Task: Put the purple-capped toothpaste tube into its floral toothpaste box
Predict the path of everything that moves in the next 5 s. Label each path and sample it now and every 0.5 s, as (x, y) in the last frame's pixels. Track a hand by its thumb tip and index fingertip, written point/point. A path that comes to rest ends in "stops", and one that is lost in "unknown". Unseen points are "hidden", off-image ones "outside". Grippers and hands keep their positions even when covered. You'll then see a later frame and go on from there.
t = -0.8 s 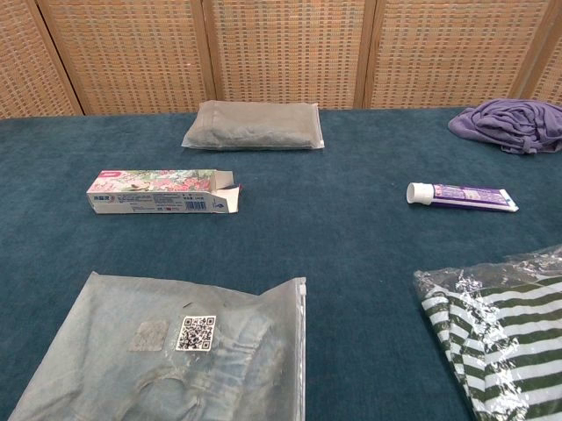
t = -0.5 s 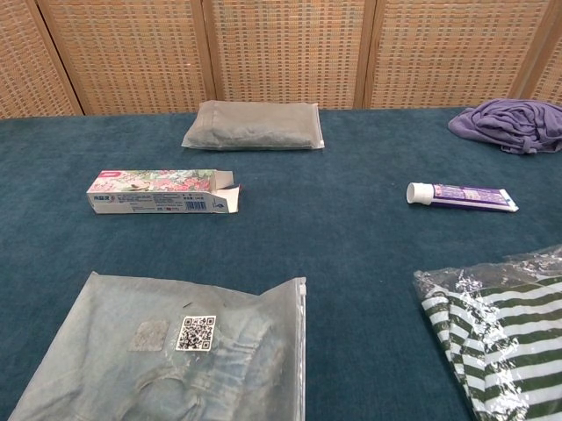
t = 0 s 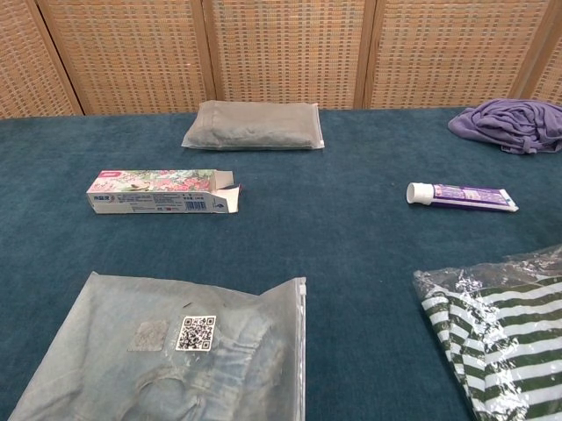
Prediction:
purple toothpaste tube: (462, 196) (462, 196) (462, 196) (462, 196) (460, 196) (458, 186) (487, 162) (522, 144) (537, 134) (543, 111) (527, 44)
floral toothpaste box: (160, 191) (160, 191) (160, 191) (160, 191) (160, 191) (160, 191) (160, 191) (160, 191) (158, 193) (171, 176) (227, 136)
left robot hand: outside outside outside outside outside outside (54, 191)/(99, 111) (102, 200)/(143, 130) (144, 211)/(174, 160) (167, 196)/(181, 151) (222, 160)/(224, 106)
right robot hand: outside (498, 183)/(482, 139) (481, 207)/(466, 167) (470, 211)/(462, 180) (461, 208)/(459, 184) (456, 198)/(456, 174) (487, 176)/(484, 147) (524, 159)/(521, 128) (542, 151)/(537, 119) (553, 128)/(547, 94) (543, 61)/(537, 21)

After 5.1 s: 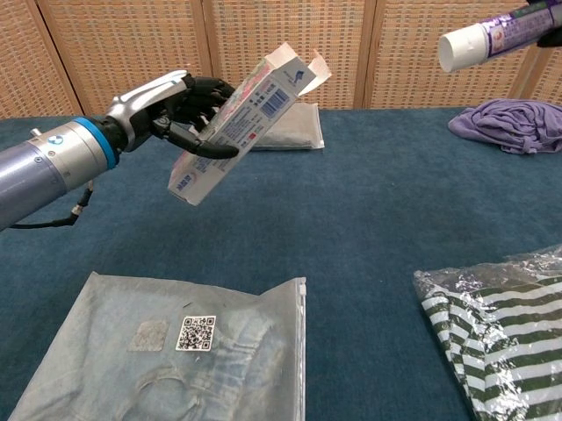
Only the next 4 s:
purple toothpaste tube: (522, 26) (457, 0) hidden hidden (406, 19) hidden hidden hidden hidden
floral toothpaste box: (242, 126) (301, 124) (325, 91) (327, 86) (338, 84) (345, 82) (310, 75) (189, 146) (159, 194)
left robot hand: (237, 152)/(237, 96) (289, 155)/(295, 92) (308, 126)/(312, 58) (310, 121)/(314, 52) (321, 118)/(322, 52) (329, 115)/(328, 50) (299, 109)/(297, 43) (183, 172)/(203, 114) (153, 217)/(177, 165)

